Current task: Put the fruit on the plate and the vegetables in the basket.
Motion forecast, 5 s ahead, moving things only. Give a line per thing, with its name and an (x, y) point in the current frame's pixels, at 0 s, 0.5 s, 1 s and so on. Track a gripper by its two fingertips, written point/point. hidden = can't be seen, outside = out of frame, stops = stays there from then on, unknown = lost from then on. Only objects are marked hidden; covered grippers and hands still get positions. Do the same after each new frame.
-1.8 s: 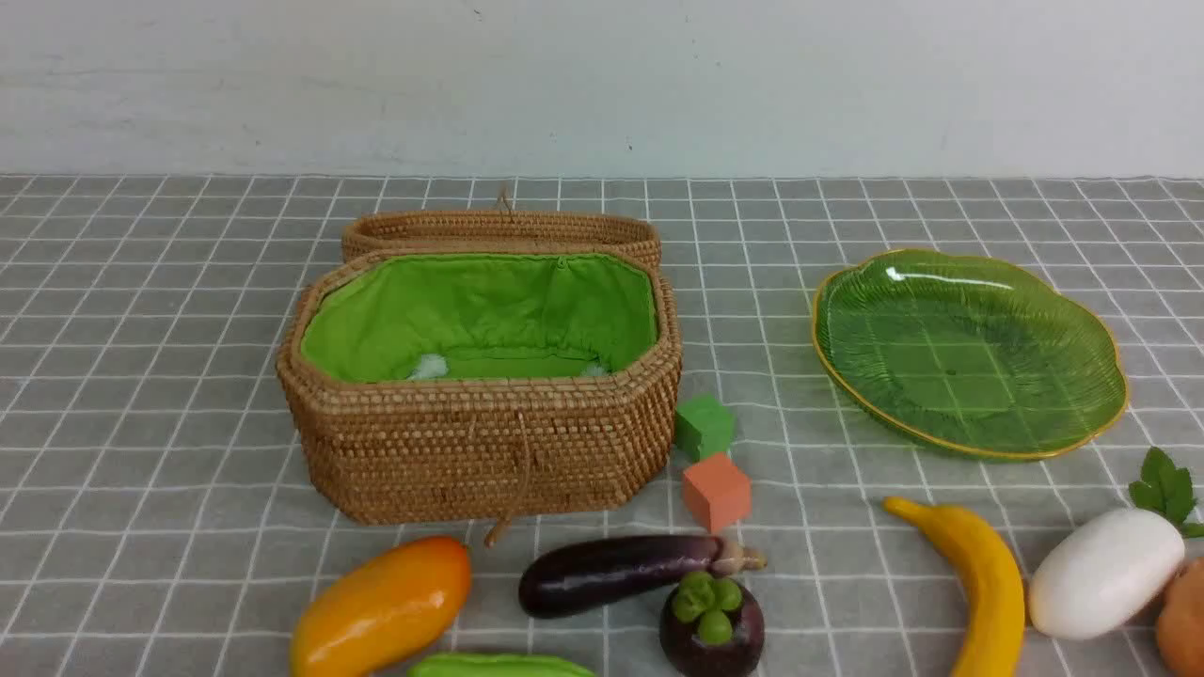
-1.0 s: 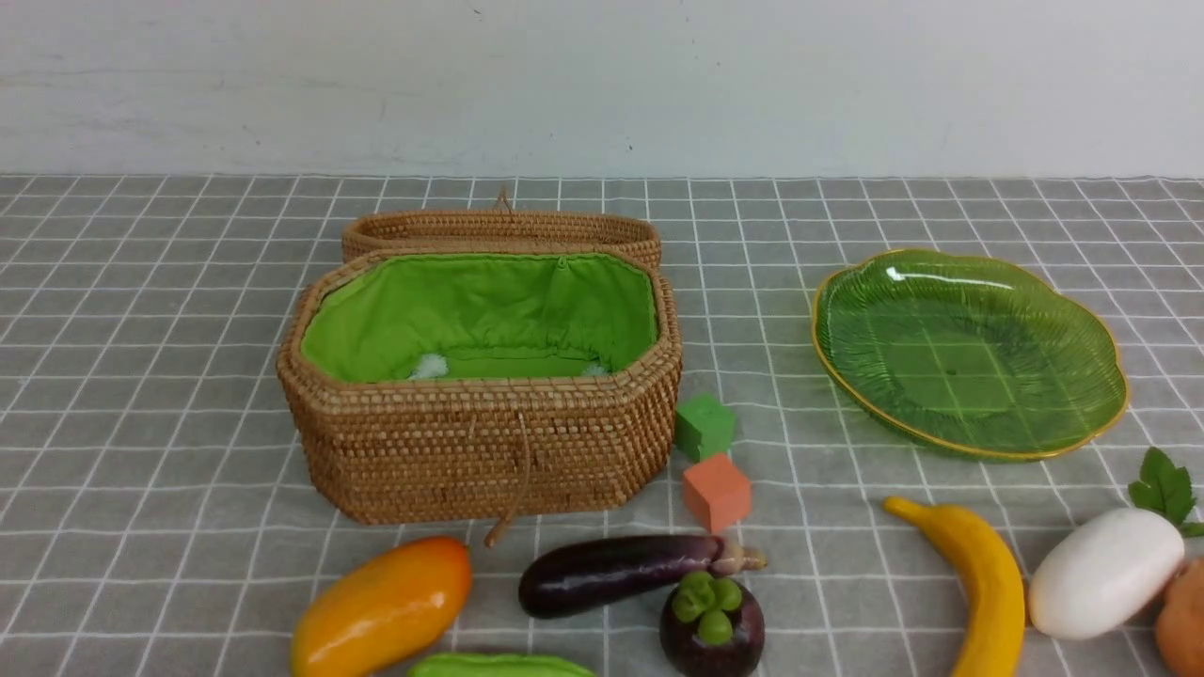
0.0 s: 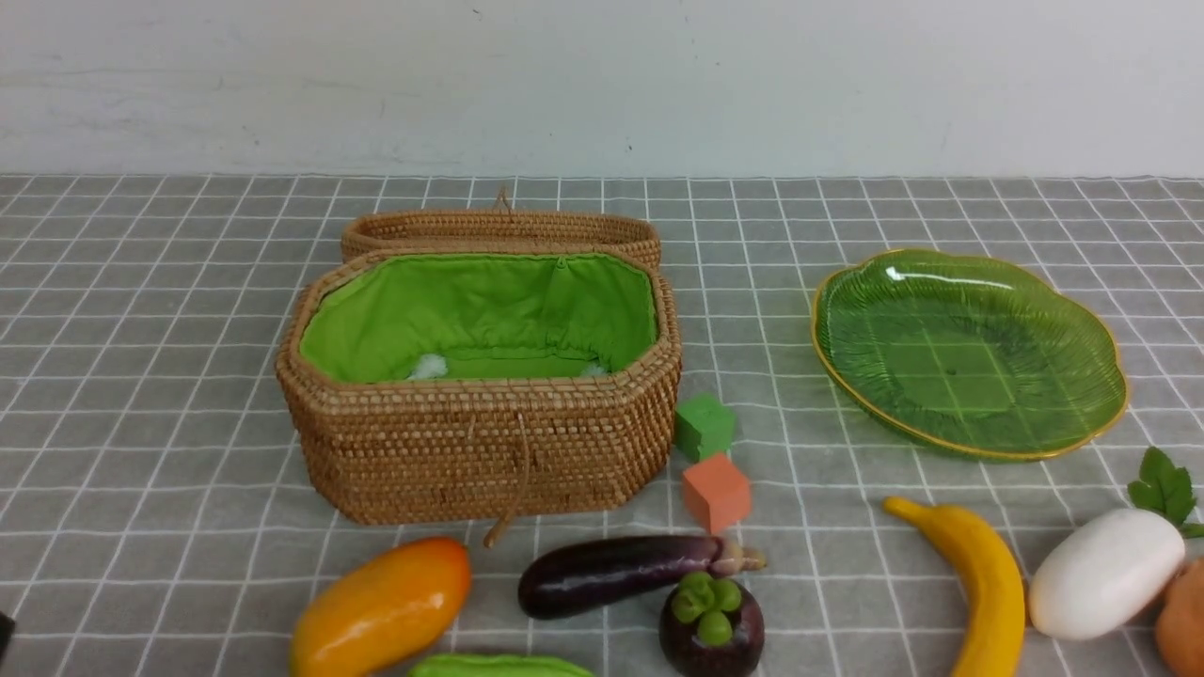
orange mango: (382, 609) (382, 609) (382, 609) (382, 609) (345, 606) (308, 602) (546, 381) (830, 217) (976, 242) (966, 290) (966, 291)
robot's left gripper: outside outside outside/(25, 402) (321, 506)/(362, 517) (348, 540)/(441, 587) (335, 549)/(411, 595) (483, 292)/(579, 296) (879, 95)/(966, 93) (948, 244)/(1034, 251) (950, 247)/(1038, 255) (919, 222)/(1017, 227)

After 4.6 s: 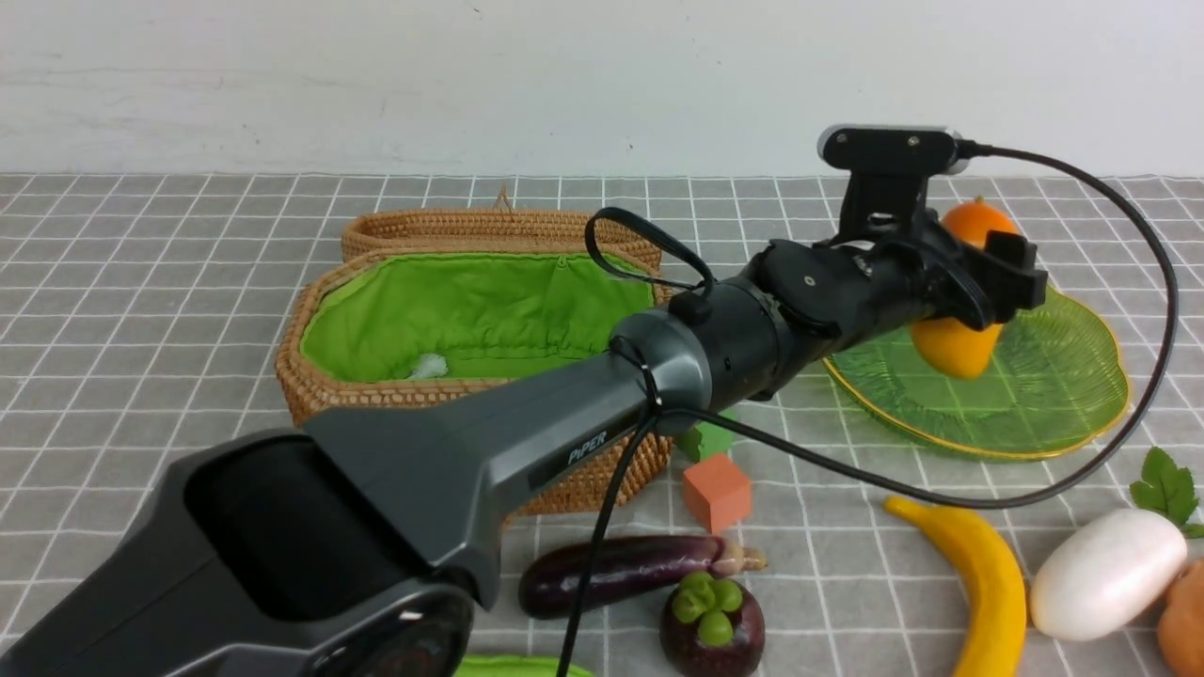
green gourd: (500, 671) (500, 671) (500, 671) (501, 671) (504, 669) (507, 668) (470, 546) (482, 332) (522, 311) (478, 365) hidden
robot's left gripper: (949, 244)/(1036, 255) (919, 222)/(1018, 228) (1039, 225)/(1104, 247) (703, 114)/(730, 132) (425, 579)/(455, 661) (487, 663)/outside (464, 610)/outside (463, 269)/(510, 316) (495, 310)/(561, 360) (507, 334)/(562, 389) (629, 497)/(657, 567)

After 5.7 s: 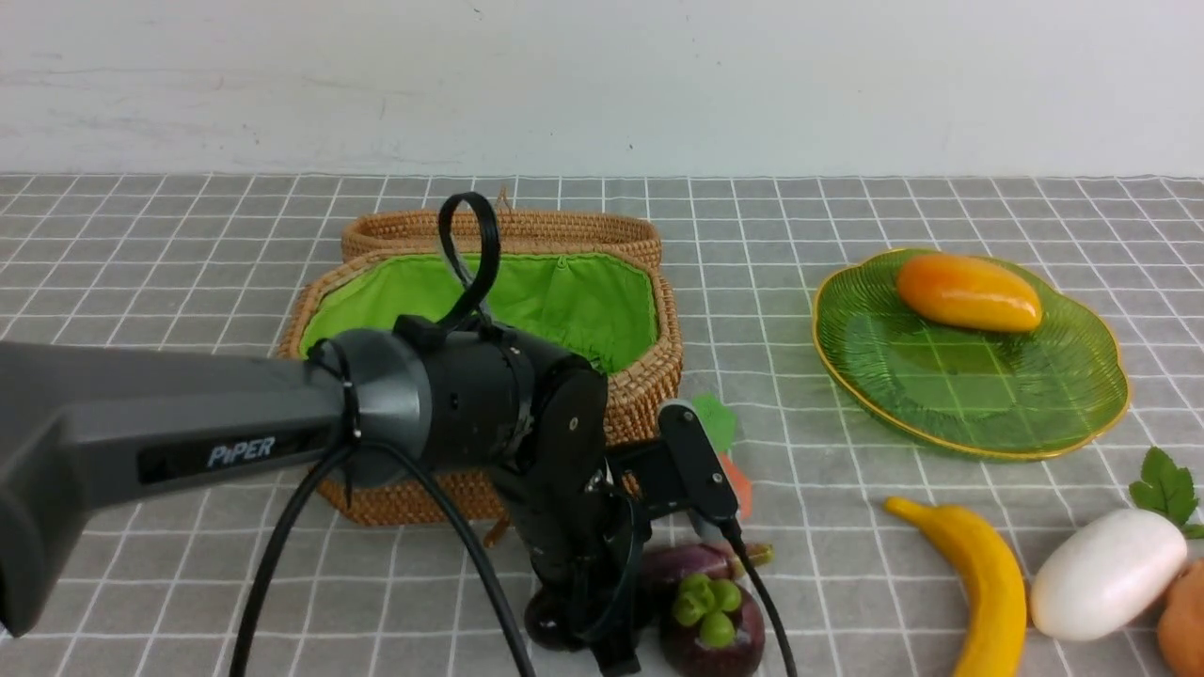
purple eggplant: (636, 589) (602, 436) (557, 311) (482, 297) hidden hidden hidden hidden hidden hidden hidden
robot's left gripper: (607, 583)/(627, 648) (608, 518)/(634, 573) (493, 281)/(519, 343) (457, 302)/(495, 357) (396, 300)/(445, 364) (55, 227)/(67, 231) outside outside outside outside outside

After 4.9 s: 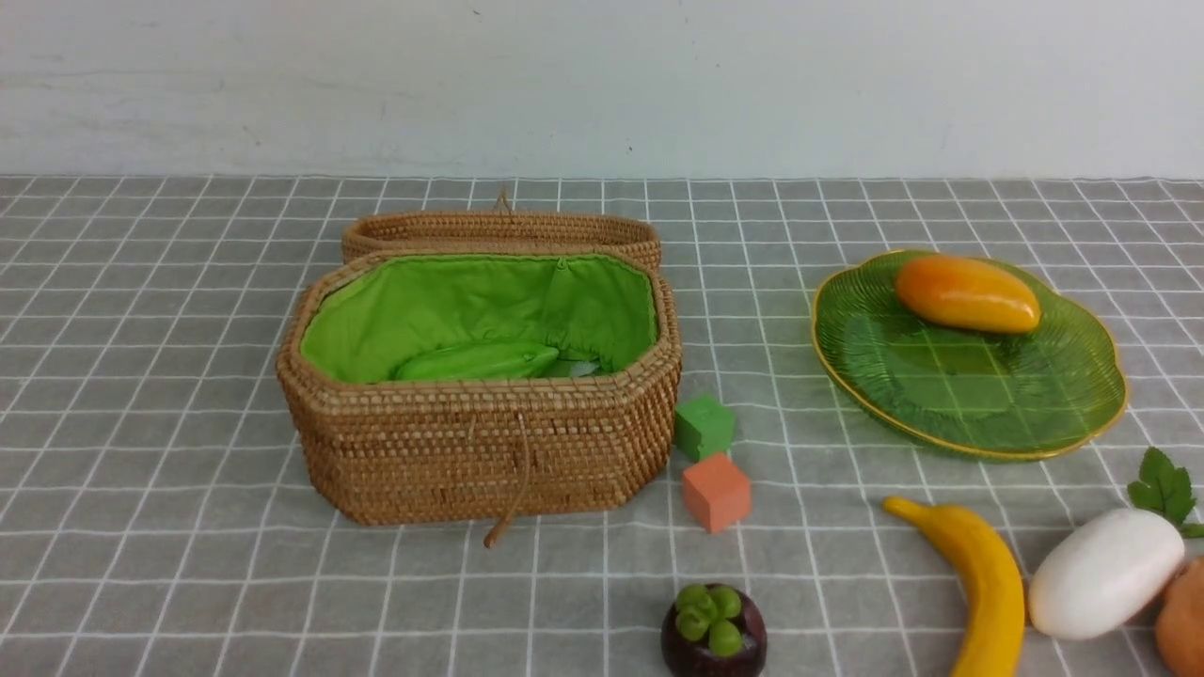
dark purple mangosteen: (715, 634) (715, 634) (715, 634) (715, 634) (715, 634) (715, 634) (715, 634) (715, 635) (751, 592) (907, 388) (915, 365)
robot's right gripper: outside outside outside outside outside outside (883, 466)/(929, 449) (678, 668)/(770, 620) outside/(760, 638) (901, 348)/(976, 352) (909, 358)/(988, 367)

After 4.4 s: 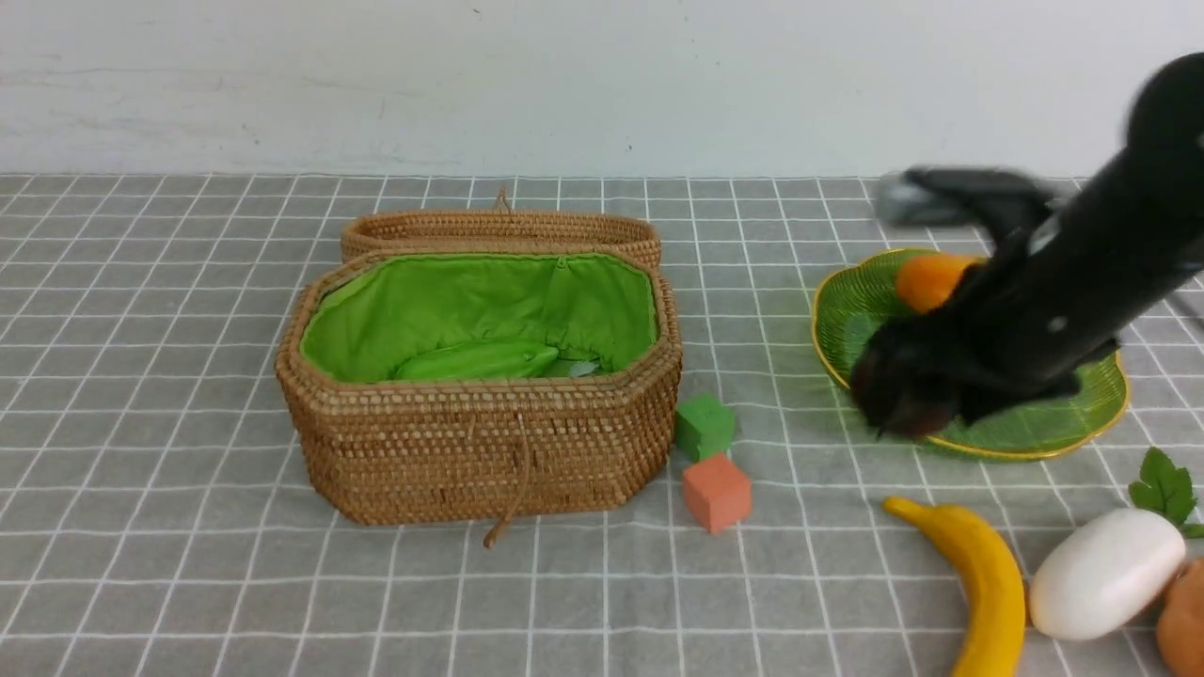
dark purple mangosteen: (905, 393) (914, 370) (922, 347) (905, 320) stops
yellow banana: (982, 592) (982, 592) (982, 592) (979, 594) (945, 552) (1008, 394) (993, 377) (976, 387) stops
robot's right gripper: (869, 413)/(945, 406) (914, 353)/(985, 362) (927, 382)/(1012, 390) (918, 529)/(997, 522) (921, 546)/(966, 545) (1072, 288)/(1117, 306) (1037, 312)/(1121, 359) outside outside (1179, 584)/outside (1183, 586)/outside

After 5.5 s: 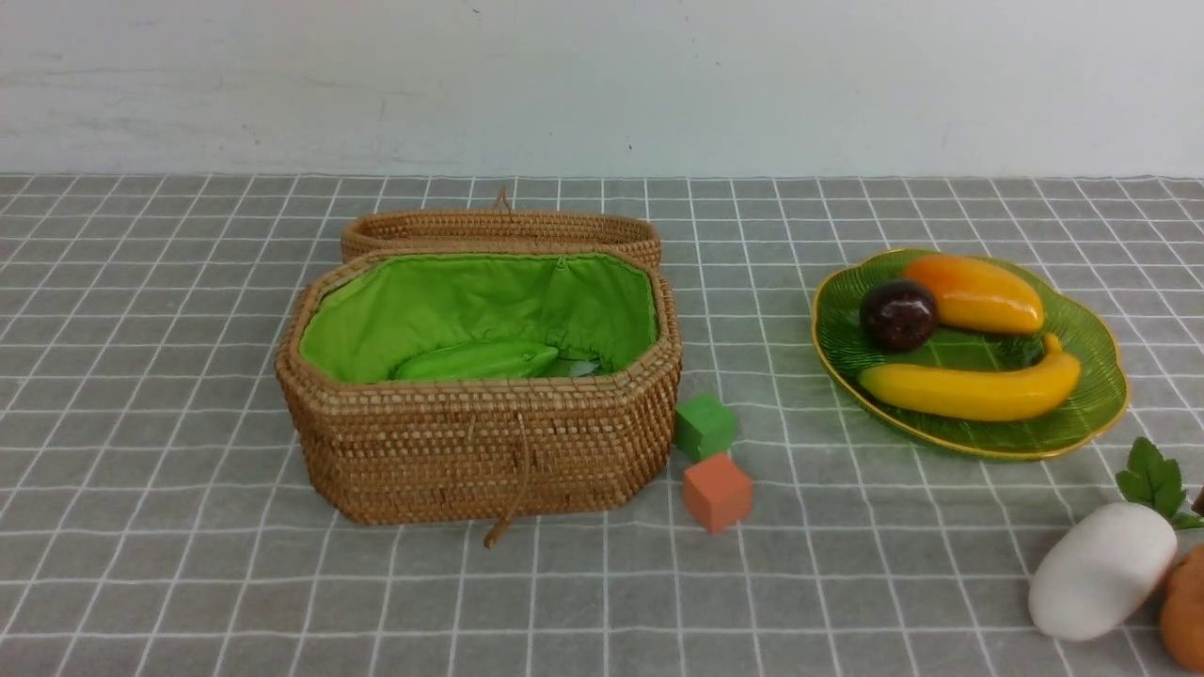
brown potato: (1193, 609) (1191, 609) (1189, 613) (1051, 417) (913, 221) (598, 184) (592, 316) (589, 369) stops
white radish with leaves: (1110, 557) (1108, 557) (1108, 557) (1109, 557) (1110, 557) (1110, 557) (1110, 557) (1110, 557) (1111, 547) (1113, 531) (914, 306)
robot's right gripper: outside outside (1181, 565)/outside outside (1090, 81)/(1179, 112) (555, 168)/(622, 156) (511, 197)/(587, 176) (971, 243)/(1071, 264) (1077, 487)/(1168, 556) (1059, 565)/(1145, 613) (896, 314)/(967, 326)

